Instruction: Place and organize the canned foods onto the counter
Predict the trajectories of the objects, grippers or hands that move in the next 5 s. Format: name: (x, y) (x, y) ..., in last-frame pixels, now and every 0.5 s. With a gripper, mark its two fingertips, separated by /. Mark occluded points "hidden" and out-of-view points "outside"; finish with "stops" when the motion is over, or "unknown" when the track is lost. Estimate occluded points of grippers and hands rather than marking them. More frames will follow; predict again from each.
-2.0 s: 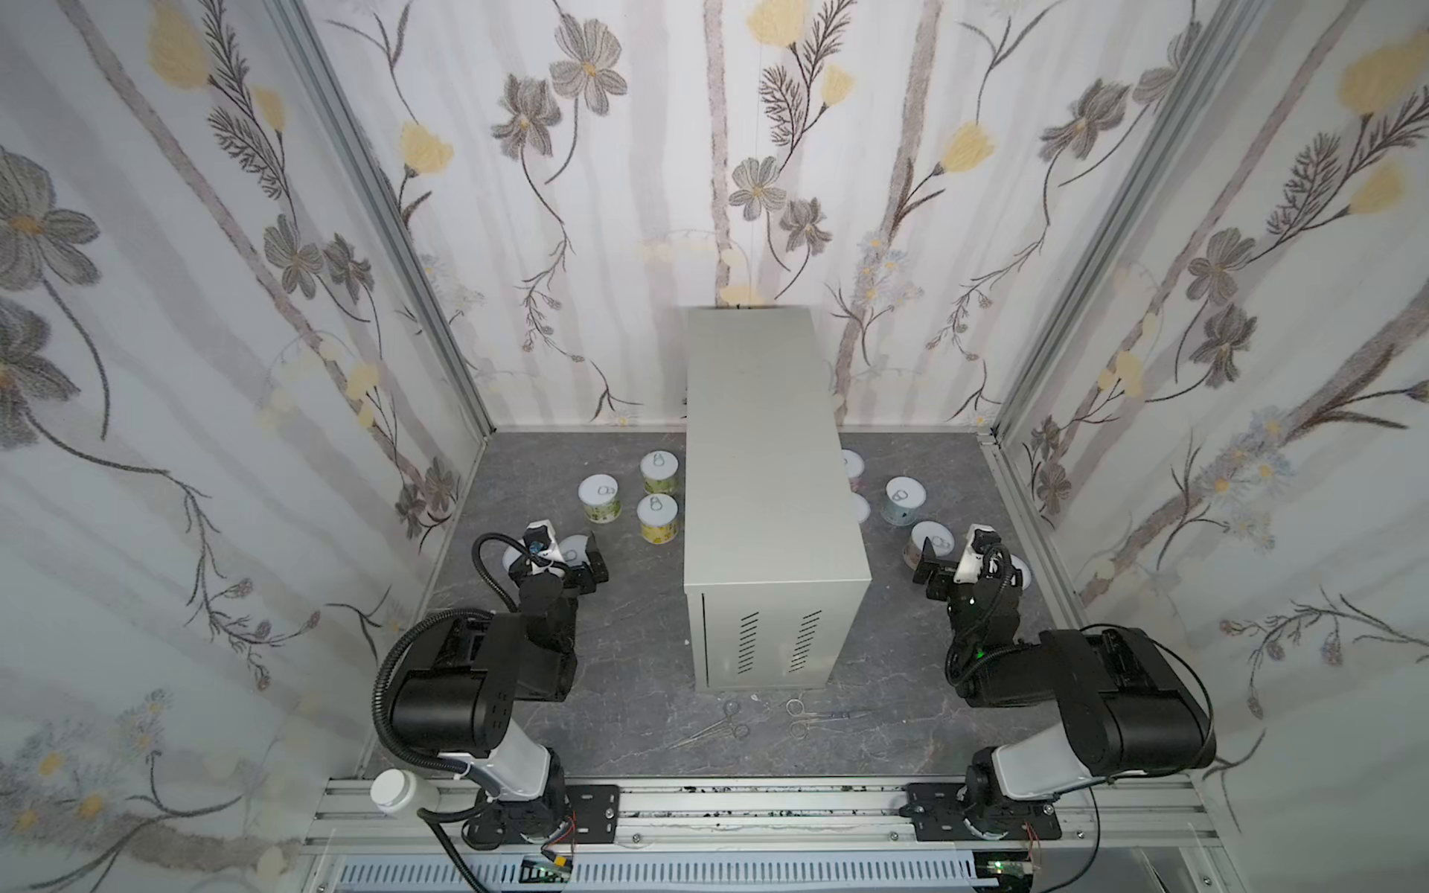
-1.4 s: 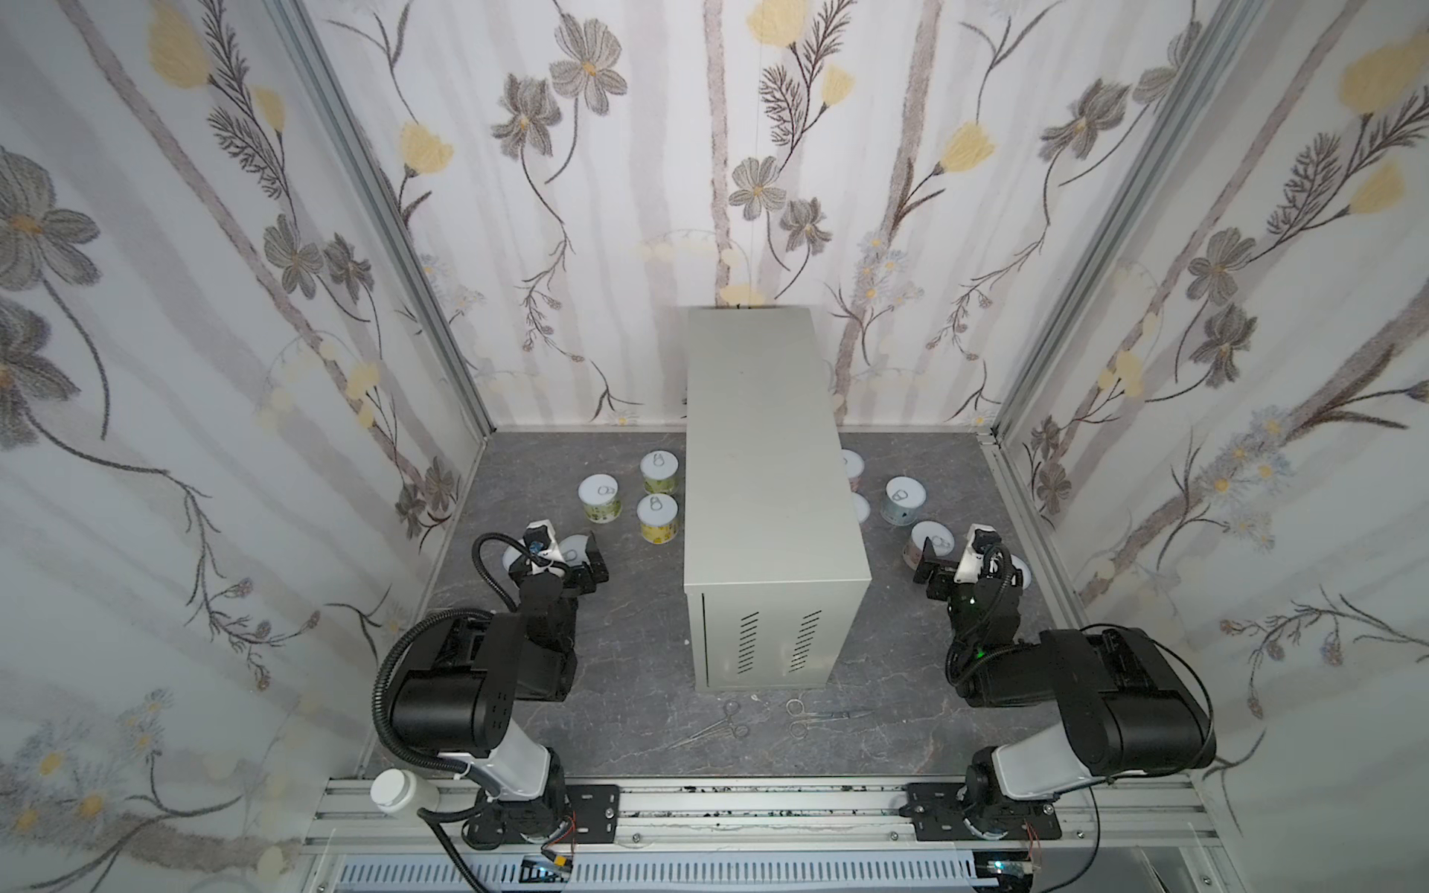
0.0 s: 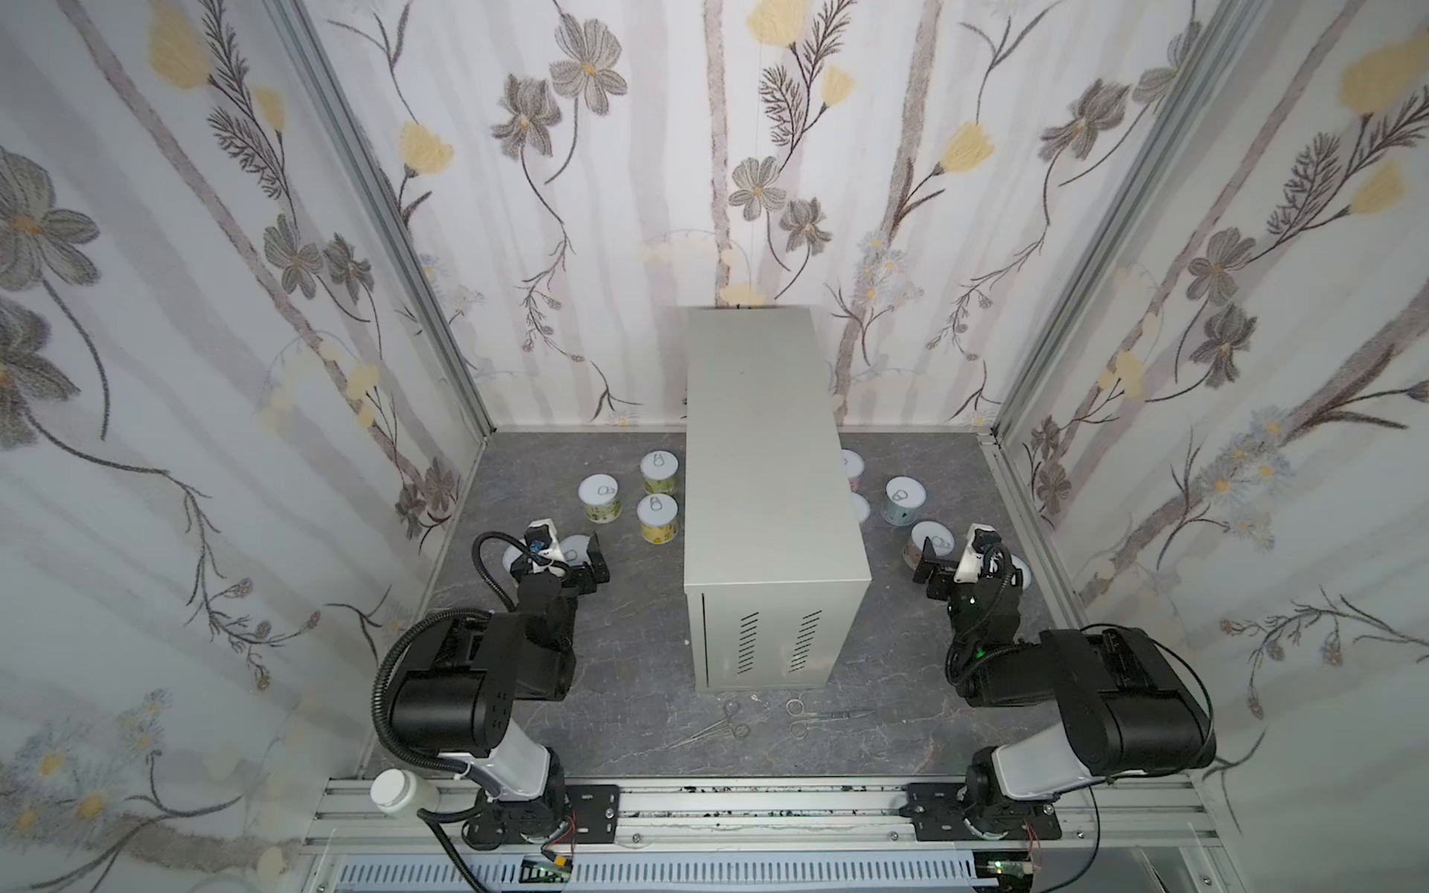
orange can: (1000, 580) hidden (1000, 580) (1000, 580) (995, 580) (990, 580) (976, 507) (911, 384) (831, 401) (802, 432) (796, 432)
robot's left gripper: (534, 545)/(589, 535) (493, 474)/(555, 451) (519, 423)/(587, 416) (551, 461)/(613, 460) (556, 469)/(617, 469) (563, 475)/(623, 478) (563, 476)/(624, 481) (560, 481)/(623, 488) (555, 481)/(619, 486) (565, 464)/(630, 477) (606, 433)/(664, 474)
robot's right gripper: (927, 539)/(984, 548) (966, 466)/(1028, 484) (1008, 500)/(1062, 535) (992, 552)/(1041, 587) (982, 561)/(1024, 588) (979, 564)/(1014, 582) (994, 482)/(1034, 497) (902, 351)/(947, 349) (800, 397)/(840, 377) (776, 438)/(813, 411) (768, 434)/(803, 407)

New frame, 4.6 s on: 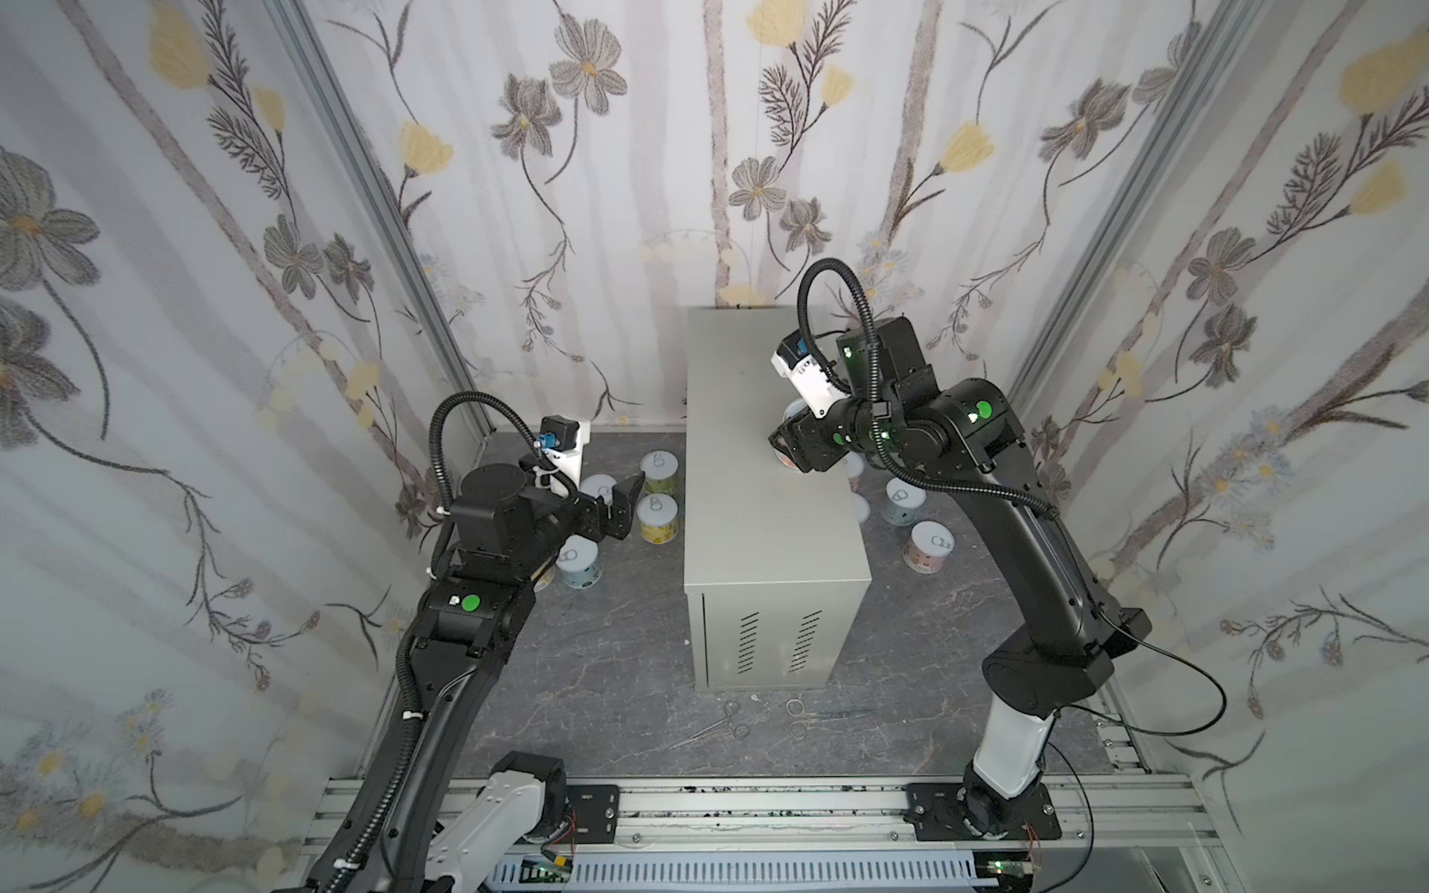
orange can: (799, 438) (795, 431) (790, 425) (785, 418) (782, 407) (779, 397) (773, 391) (774, 366) (775, 342) stops
robot's left gripper: (580, 452)/(643, 475) (609, 434)/(666, 476) (613, 440)/(669, 482) (608, 439)/(666, 478) (608, 438)/(666, 476) (607, 441)/(665, 478) (606, 441)/(664, 477) (606, 443)/(664, 479) stops
robot's right gripper: (775, 438)/(811, 411) (767, 434)/(802, 406) (765, 427)/(799, 401) (759, 421)/(794, 396) (761, 411)/(795, 387) (753, 393)/(790, 372) (749, 389)/(787, 371) (750, 358)/(789, 344) (754, 325)/(794, 315) stops

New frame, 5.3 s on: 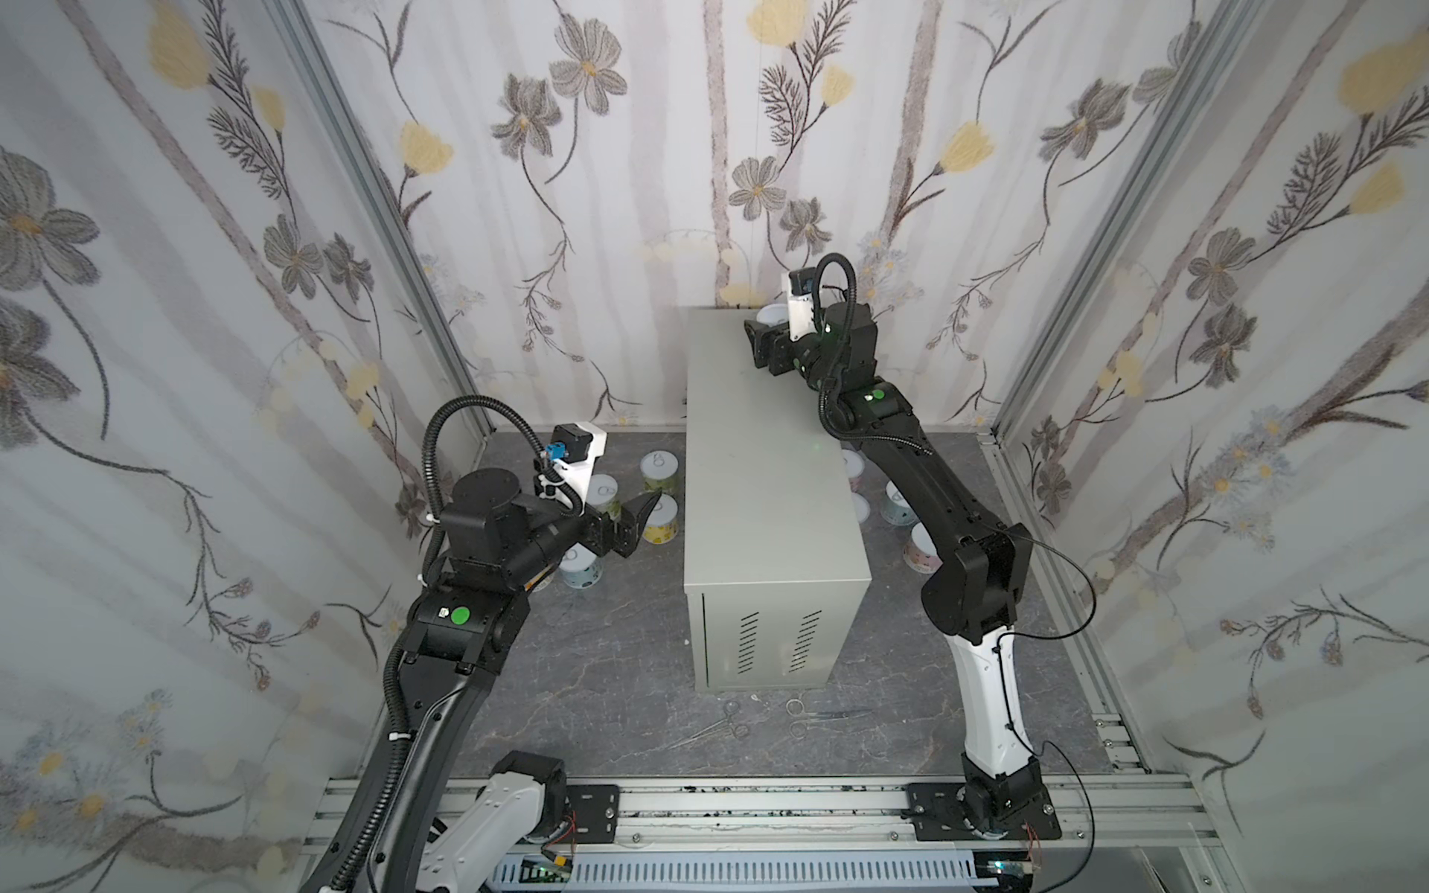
light blue can: (578, 560) (578, 560) (578, 560) (578, 560) hidden hidden (578, 560) (578, 560) (577, 560) (567, 491) (612, 433)
robot's left gripper: (601, 455)/(660, 491) (582, 461)/(646, 491) (560, 484)/(626, 497) (538, 537)/(599, 521) (551, 582)/(604, 556) (555, 582)/(606, 558) (554, 575)/(605, 555) (560, 571)/(601, 556) (559, 575)/(596, 560) (547, 498)/(590, 485) (589, 431)/(640, 434)
robot's right gripper: (747, 326)/(790, 312) (746, 330)/(797, 313) (759, 336)/(812, 314) (825, 388)/(884, 364) (845, 452)/(902, 431) (840, 463)/(893, 440) (839, 461)/(891, 438) (840, 459)/(893, 437) (846, 463)/(899, 440) (856, 456)/(912, 430) (859, 434)/(917, 400)

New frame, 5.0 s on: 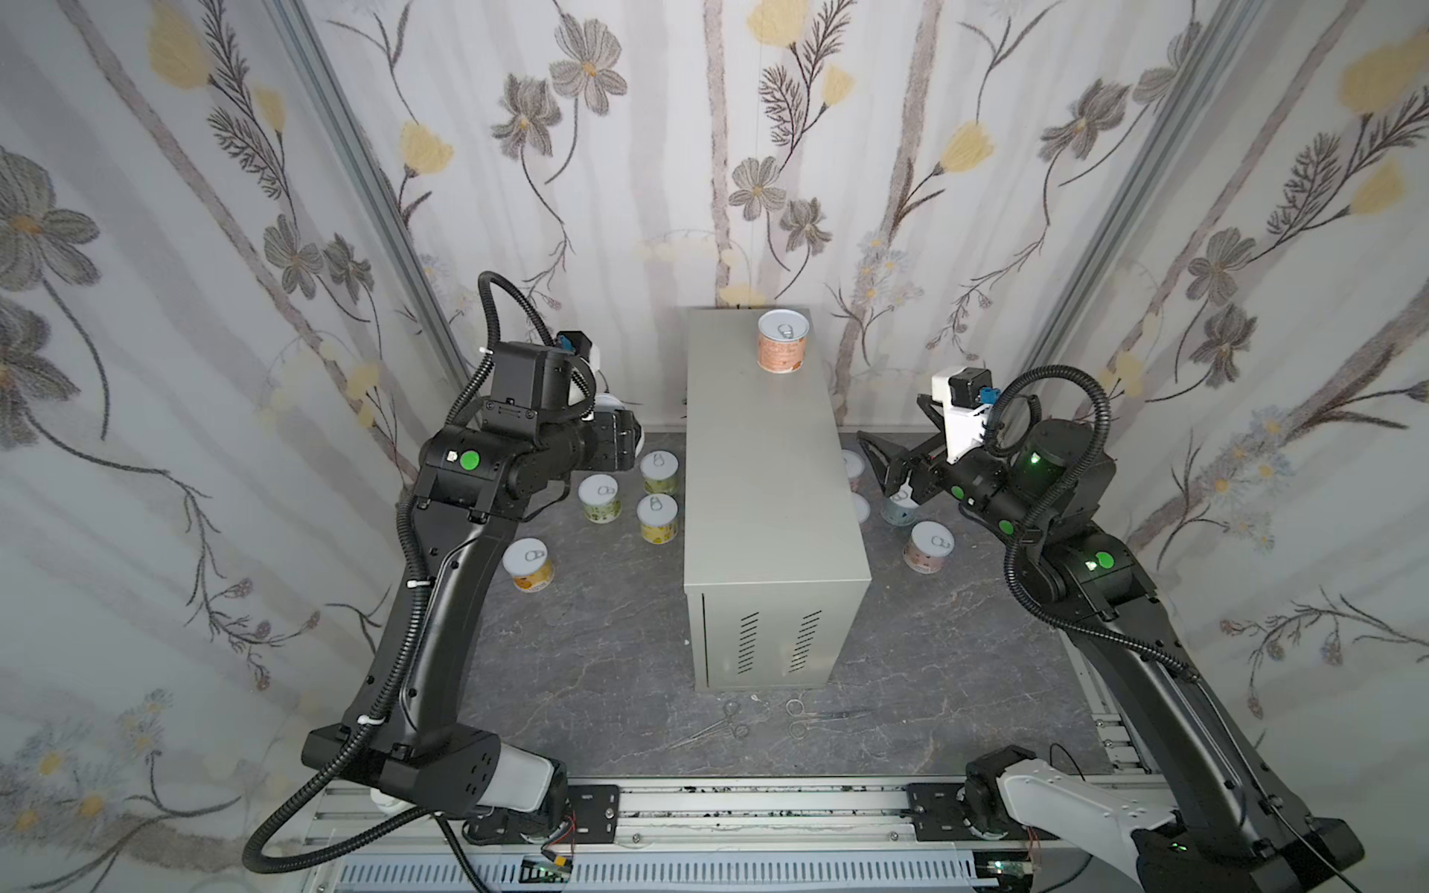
light blue can: (612, 433) (672, 458) (715, 473) (743, 483) (746, 484) (746, 484) (745, 483) (744, 482) (744, 482) (745, 475) (745, 448)
robot's left gripper: (589, 431)/(640, 434) (650, 450)/(700, 471) (720, 471)/(765, 502) (729, 476)/(773, 508) (732, 475)/(778, 507) (733, 471)/(779, 504) (721, 464)/(774, 501) (683, 488)/(743, 522) (689, 482)/(748, 512) (705, 471)/(757, 499) (701, 438)/(747, 458)
robot's right gripper: (859, 434)/(917, 400) (861, 465)/(910, 413) (844, 535)/(874, 464) (836, 547)/(862, 473) (835, 544)/(863, 473) (833, 542)/(864, 473) (828, 541)/(860, 474) (818, 532)/(849, 469) (824, 503)/(867, 449) (837, 476)/(885, 430) (841, 447)/(890, 407)

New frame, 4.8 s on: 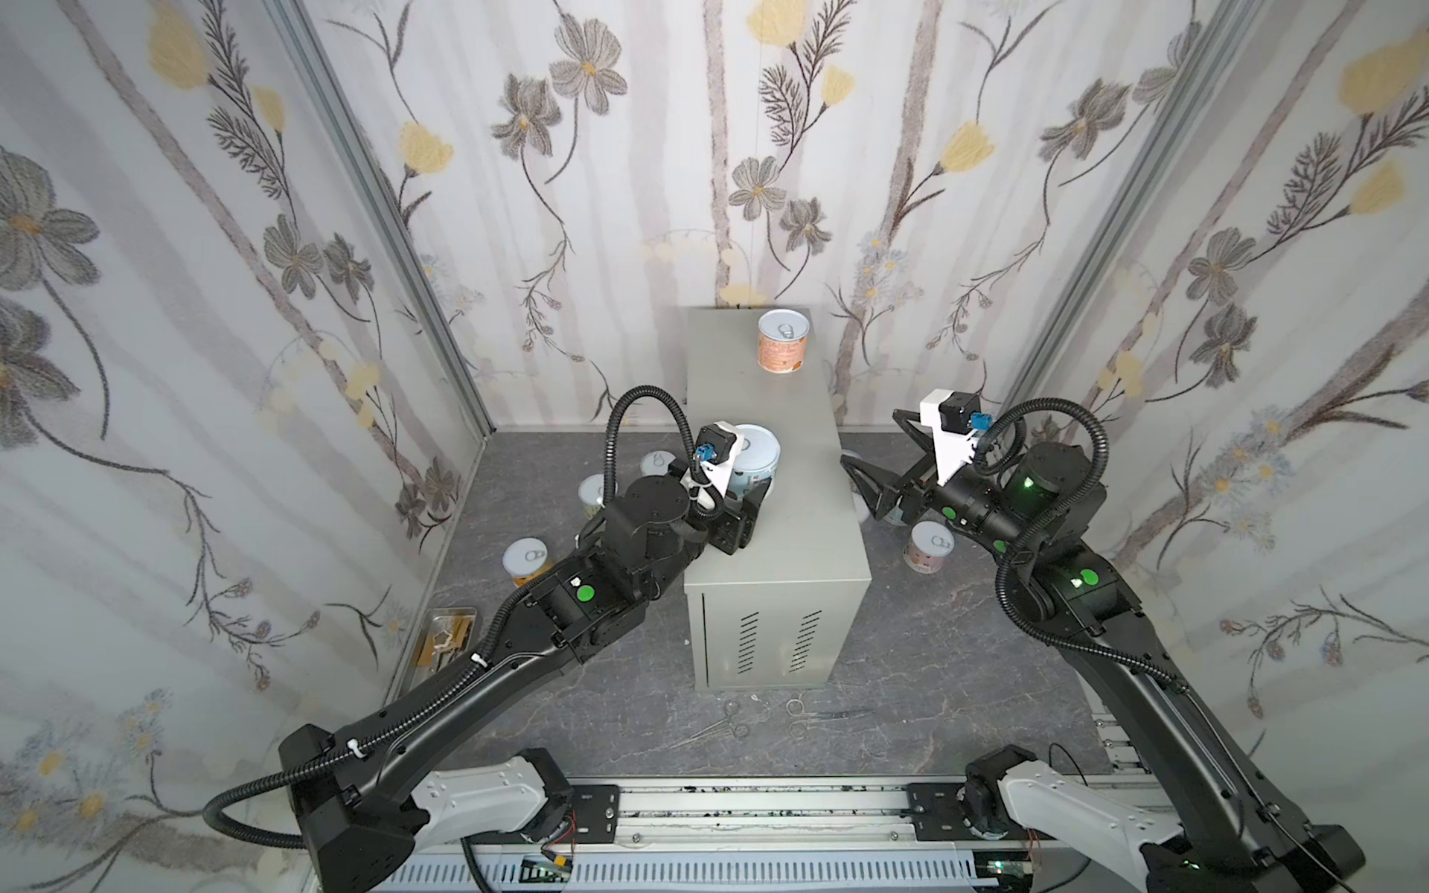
light blue can: (748, 462) (740, 426) (733, 390) (729, 362) (731, 350) stops
robot's left gripper: (719, 457)/(765, 481) (697, 414)/(741, 433) (702, 379)/(742, 396) (705, 356)/(744, 373) (706, 345)/(744, 361) (708, 346)/(747, 364) (704, 346)/(746, 365) (689, 347)/(736, 367) (663, 329)/(719, 356) (606, 328)/(676, 357) (586, 366)/(655, 390)
robot's right gripper: (843, 458)/(893, 416) (828, 432)/(874, 393) (817, 410)/(861, 373) (797, 387)/(837, 354) (789, 373)/(828, 343) (787, 366)/(822, 338) (786, 367)/(820, 338) (811, 370)/(851, 335) (940, 452)/(1006, 447) (940, 545)/(991, 572) (925, 545)/(972, 571)

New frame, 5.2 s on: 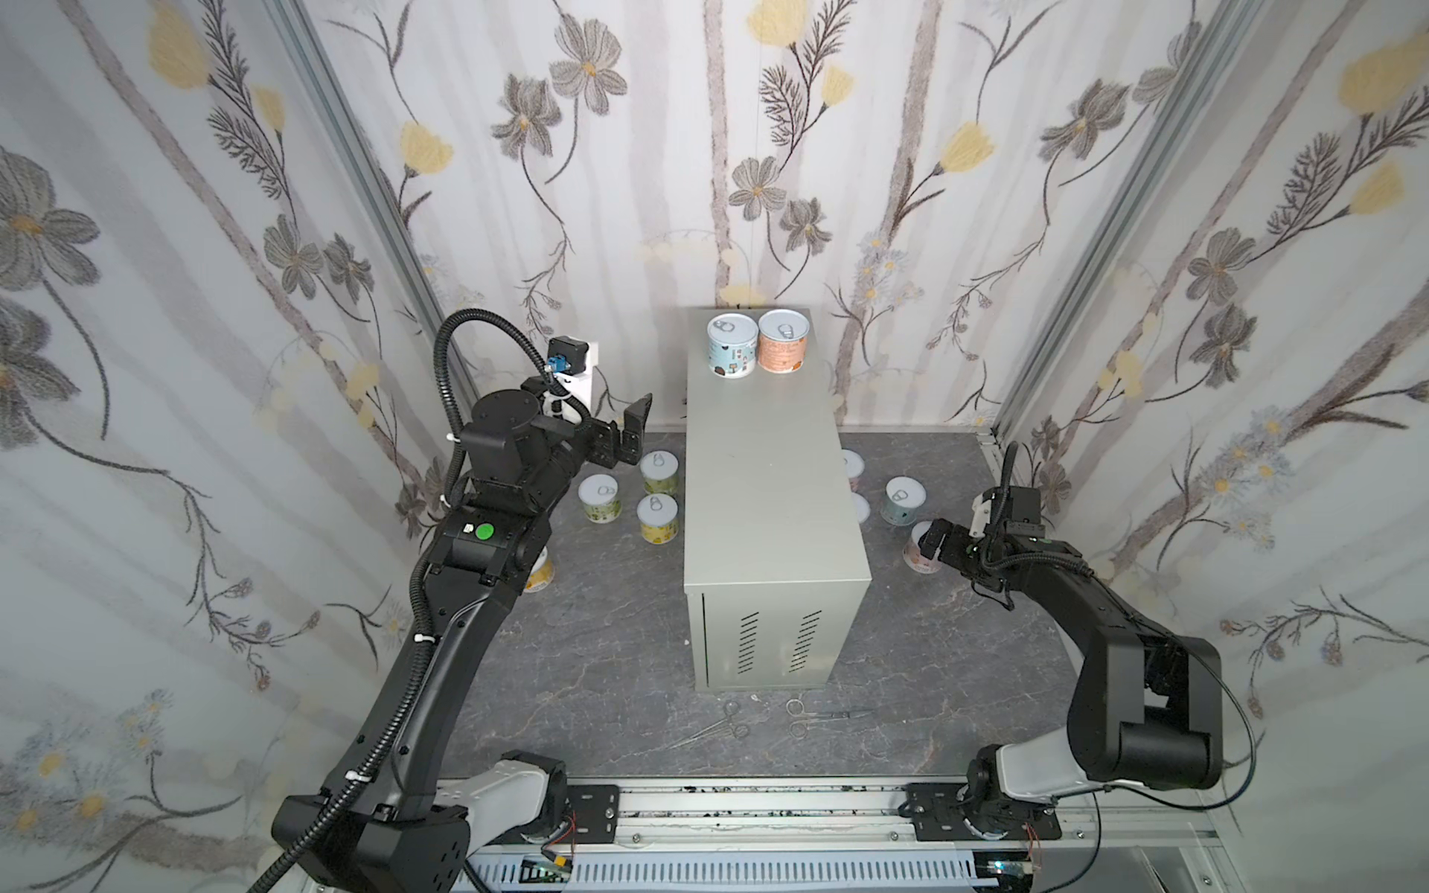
pink can: (929, 547) (929, 547) (925, 547) (931, 540) (939, 521) (902, 467) (860, 442) (832, 454) (823, 454) (814, 449) (811, 451)
robot's right gripper: (921, 541)/(968, 565) (910, 535)/(957, 555) (905, 537)/(946, 547) (910, 533)/(942, 540) (934, 509)/(975, 518) (924, 426)/(973, 428) (841, 441)/(887, 432) (811, 455)/(855, 440) (804, 456)/(848, 439) (795, 453)/(838, 436) (791, 456)/(837, 438)

